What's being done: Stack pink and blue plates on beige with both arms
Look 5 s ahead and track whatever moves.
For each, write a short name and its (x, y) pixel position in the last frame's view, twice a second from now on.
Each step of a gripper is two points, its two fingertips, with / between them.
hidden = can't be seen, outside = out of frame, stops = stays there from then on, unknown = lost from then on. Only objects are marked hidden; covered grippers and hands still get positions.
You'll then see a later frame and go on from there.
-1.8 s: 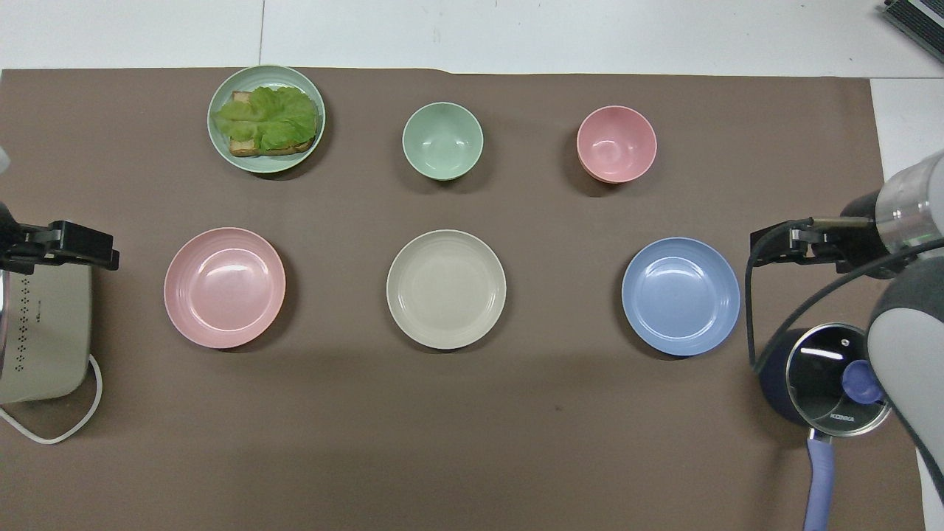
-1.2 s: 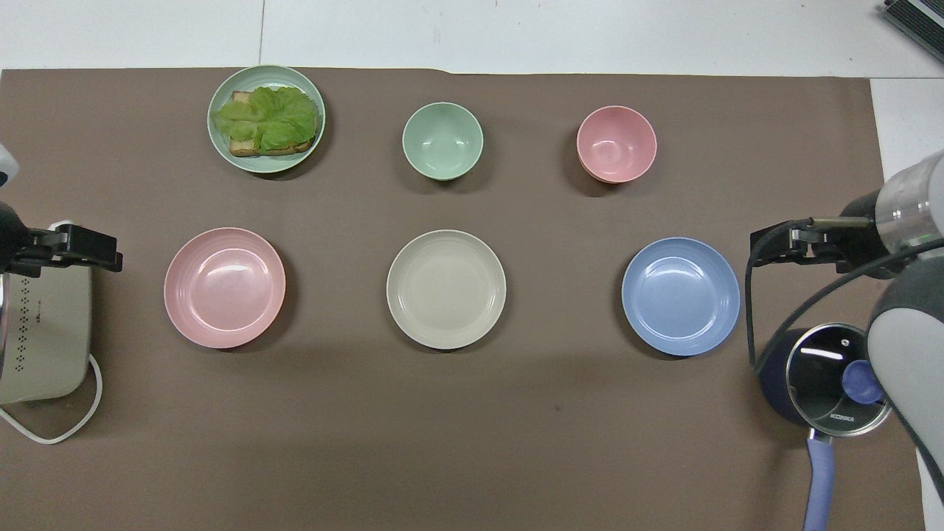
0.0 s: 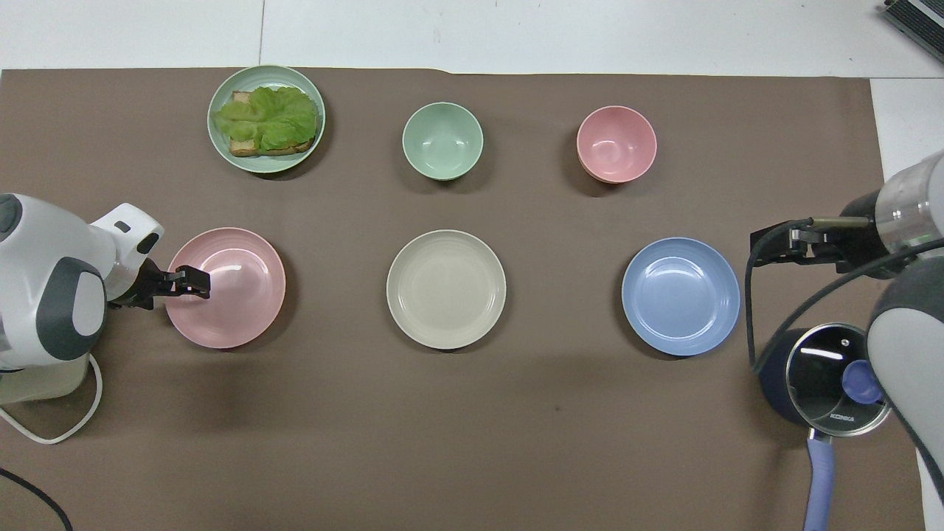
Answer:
pink plate: (224, 288) (233, 286) (233, 293) (267, 285) (389, 279) (444, 292) stops
robot's left gripper: (203, 291)/(150, 301) (190, 303)/(176, 306) (173, 305)/(169, 305) (201, 295)/(197, 296) (338, 292)/(335, 293) (391, 301)/(384, 303) (371, 270)/(326, 284) (259, 239)/(205, 250) (146, 232)/(76, 234) (126, 218)/(49, 222) (126, 221)/(49, 226)
robot's right gripper: (837, 262)/(757, 256) (837, 262)/(757, 256) (837, 262)/(757, 256) (837, 262)/(757, 256) (841, 256)/(761, 251) (853, 252)/(779, 249) (820, 266)/(756, 264) (786, 287)/(732, 287) (764, 299)/(722, 295) (745, 306)/(718, 302) (744, 299)/(742, 299)

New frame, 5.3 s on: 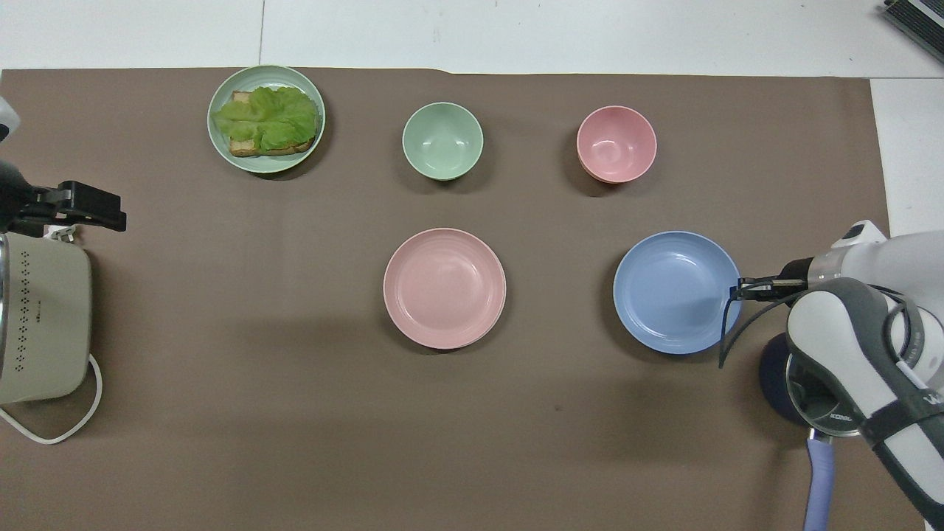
blue plate: (677, 292) (576, 283) (492, 271) (459, 275) (448, 280) (448, 286) stops
robot's right gripper: (737, 294)/(735, 294) (638, 292)/(636, 292) (551, 289)/(548, 288) (512, 295)/(509, 294) (505, 300)/(503, 299) (511, 304)/(495, 298) (545, 309)/(495, 290) (643, 295)/(585, 280) (756, 254)/(691, 244) (835, 237)/(759, 229) (862, 255)/(779, 246)

